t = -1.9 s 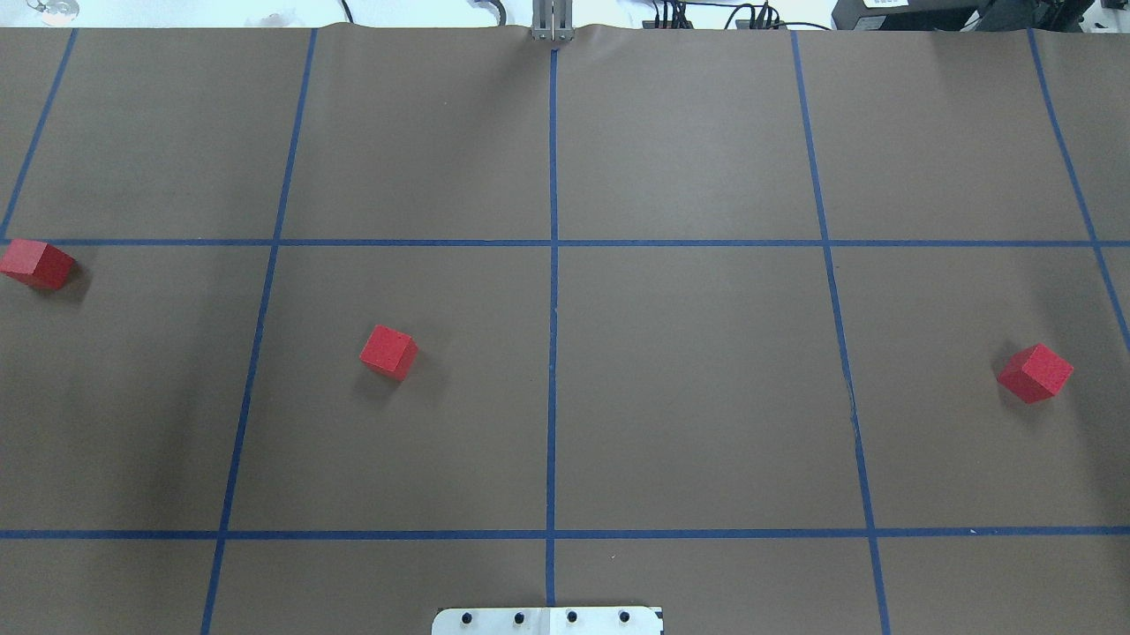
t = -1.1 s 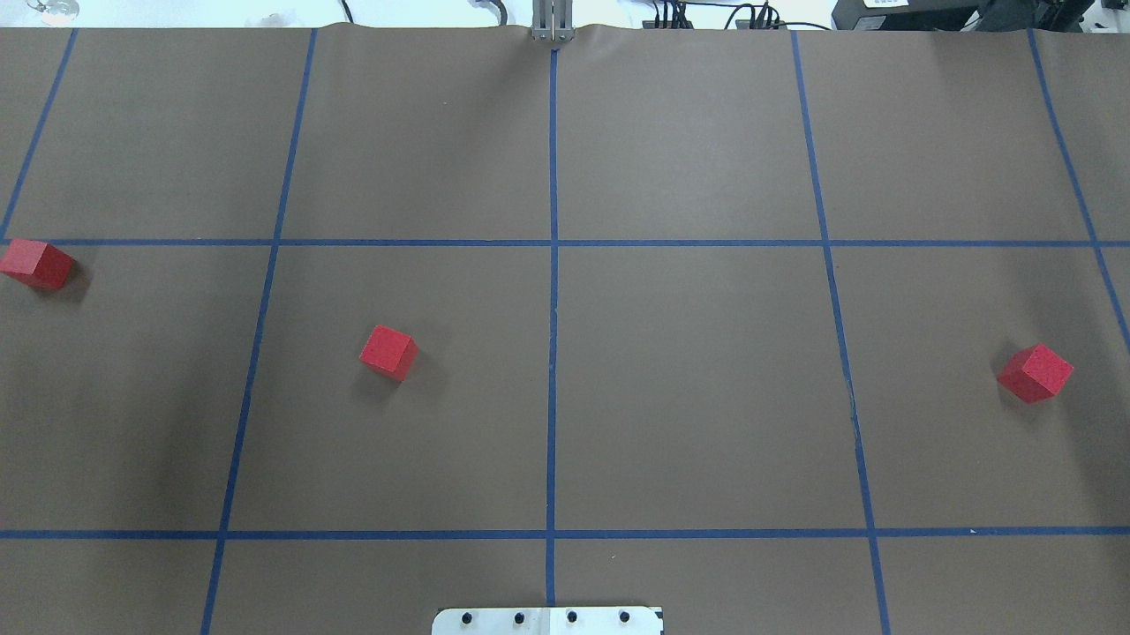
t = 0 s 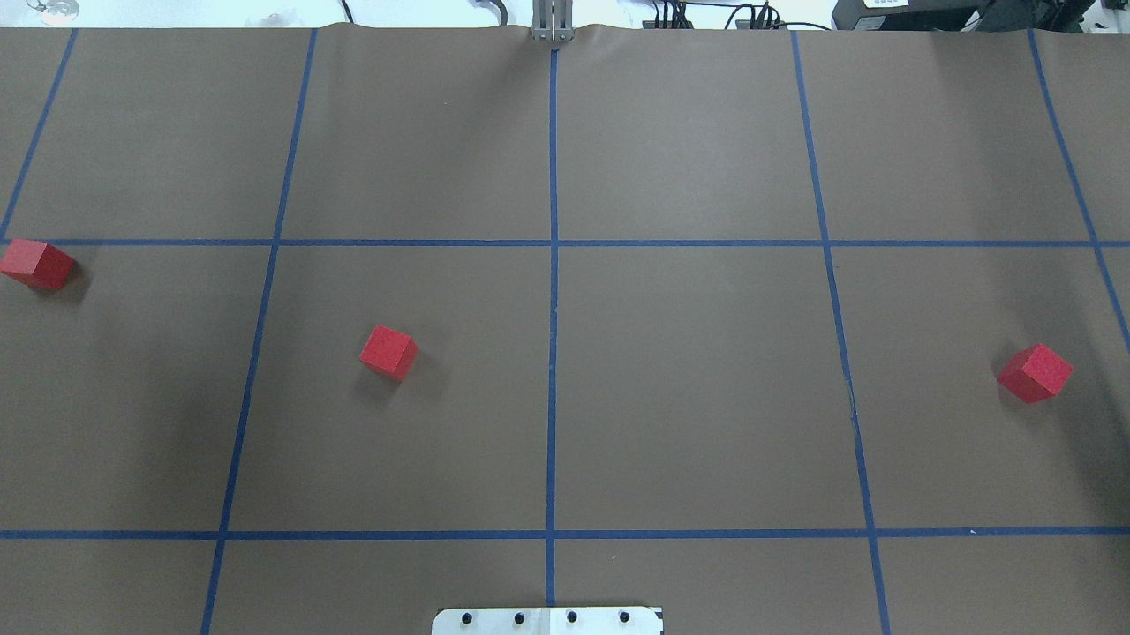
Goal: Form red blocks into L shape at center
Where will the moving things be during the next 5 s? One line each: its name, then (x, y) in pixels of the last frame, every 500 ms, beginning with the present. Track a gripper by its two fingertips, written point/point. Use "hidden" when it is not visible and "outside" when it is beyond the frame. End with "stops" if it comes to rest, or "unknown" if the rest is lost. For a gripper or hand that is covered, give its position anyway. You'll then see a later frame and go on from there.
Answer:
red cube: (1035, 372) (1035, 372) (1035, 372) (1034, 372) (1033, 372) (1033, 372) (1033, 372) (1033, 371) (1019, 362) (897, 316) (740, 301)
robot's right gripper: outside (1072, 303)/(1107, 265) (1054, 361)/(1089, 322) (1036, 381)/(1074, 341) (1025, 391)/(1061, 351) (1023, 391)/(1052, 359) (1024, 390)/(1053, 358) (1026, 384)/(1054, 354) (1012, 371)/(1034, 348) (893, 311)/(920, 297) (711, 296)/(745, 291)

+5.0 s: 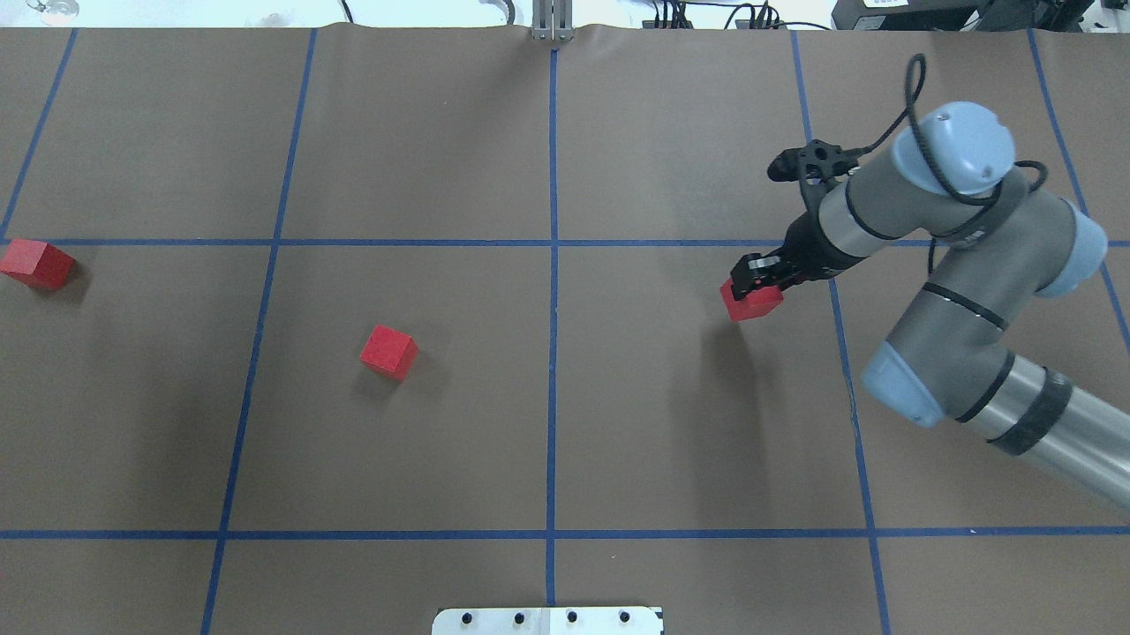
red cube: (750, 298) (610, 332) (556, 353) stops
robot's left gripper: outside outside outside outside outside outside outside outside (124, 154)/(172, 184) (320, 235)/(372, 259) (355, 279)/(412, 302)
robot's right gripper: (722, 295)/(756, 290) (586, 330)/(625, 329) (537, 350)/(576, 350) (533, 359)/(572, 358) (533, 360)/(572, 359) (529, 359)/(576, 358) (520, 329)/(588, 328) (620, 228)/(690, 229) (841, 173)/(909, 159) (1014, 178)/(1075, 159) (1082, 193)/outside

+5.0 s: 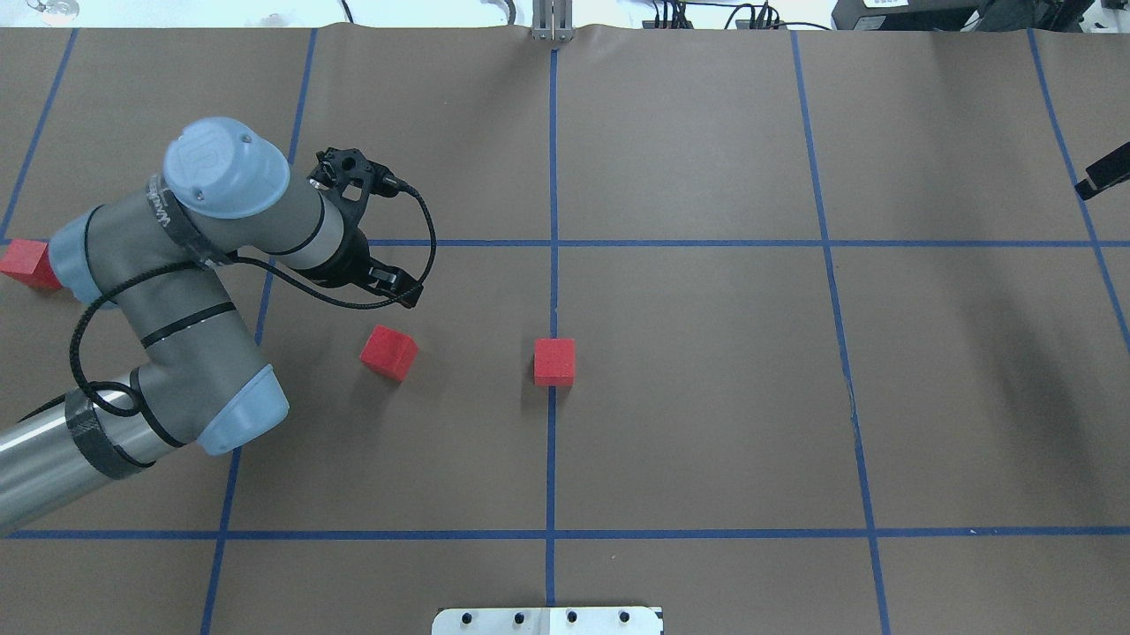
red cube: (388, 353) (388, 353) (388, 353) (387, 353) (396, 351) (455, 319) (517, 303) (556, 302) (560, 317) stops
robot's left gripper: (354, 276)/(411, 299) (364, 309)/(423, 331) (367, 326)/(421, 346) (372, 335)/(409, 348) (380, 333)/(415, 346) (440, 303)/(476, 315) (520, 270)/(557, 277) (542, 293)/(580, 296) (545, 308)/(583, 310) stops

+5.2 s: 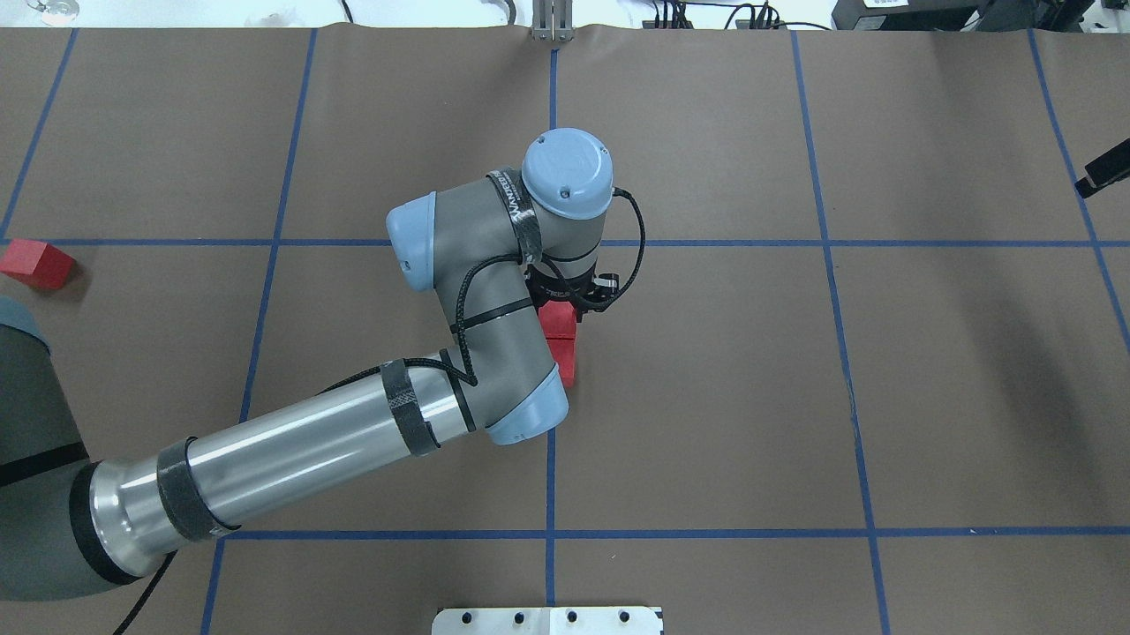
robot's left gripper: (541, 313)/(578, 315) (541, 316)/(579, 318) (541, 316)/(579, 318) (540, 317)/(577, 319) (537, 317)/(575, 320) (535, 316)/(580, 319) (517, 291)/(583, 298) (375, 264)/(439, 282) (205, 230)/(261, 261) (33, 221)/(82, 256) outside/(34, 263)
robot's right gripper: (1082, 191)/outside (1082, 191)/outside (1082, 191)/outside (1082, 191)/outside (1082, 191)/outside (1082, 191)/outside (1085, 190)/outside outside outside stops

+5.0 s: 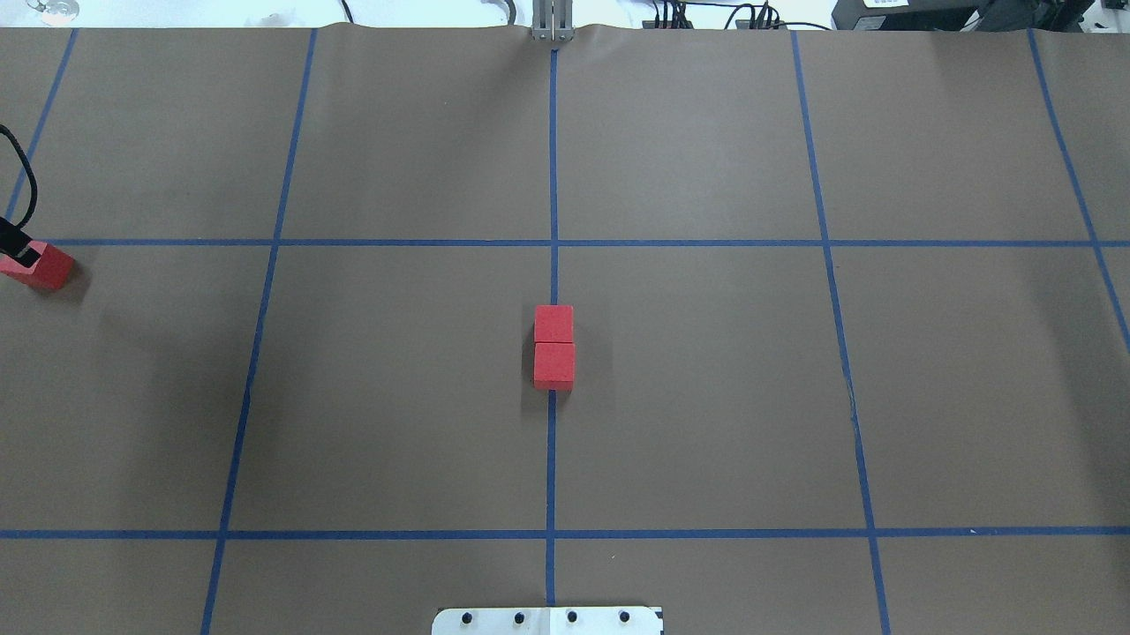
red cube: (37, 265) (37, 265) (37, 265) (37, 265) (38, 265) (39, 266) (39, 266) (88, 207) (238, 168) (392, 203) (435, 227)
robot's left gripper: outside/(35, 262) outside/(33, 270) outside/(39, 268) outside/(47, 268) (1, 266)/(56, 276) (6, 268)/(56, 279) (19, 267)/(57, 275) (63, 217)/(94, 227) (213, 164)/(239, 183) (382, 196)/(403, 221) (435, 224)/(451, 255)

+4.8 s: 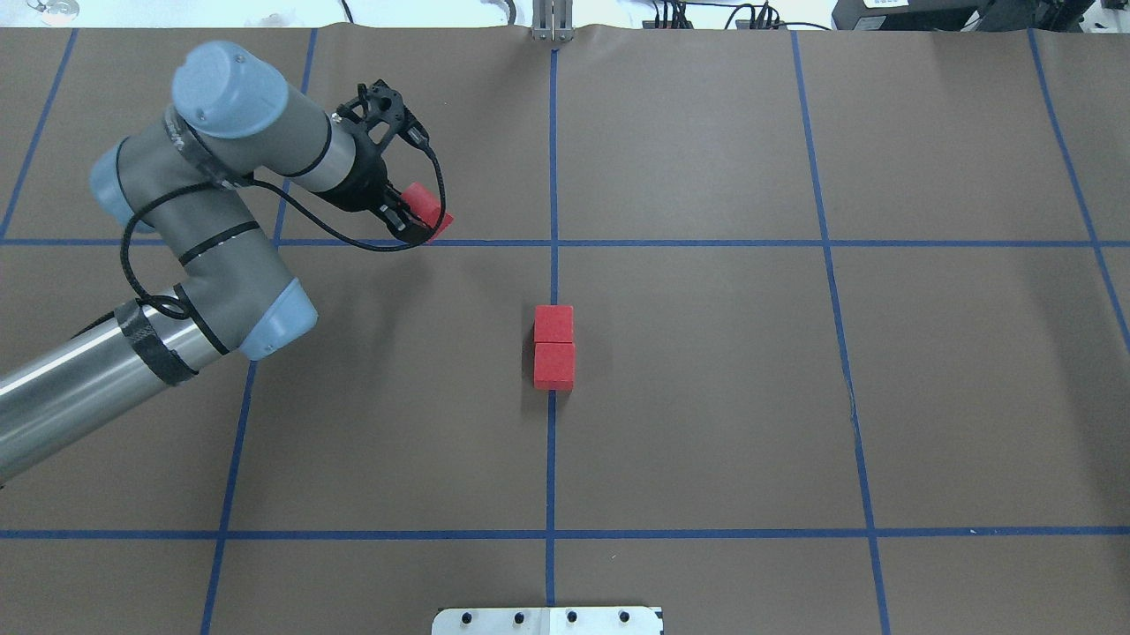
red cube: (424, 212) (454, 248) (472, 243) (478, 244) (485, 250) (494, 285) (503, 316) (505, 323) stops
robot's left gripper: (426, 216)/(445, 244) (446, 242)/(459, 274) (464, 227)/(468, 263) (476, 217)/(476, 255) (481, 234)/(479, 272) (492, 277)/(488, 314) (502, 296)/(497, 333) (501, 303)/(498, 340) stops

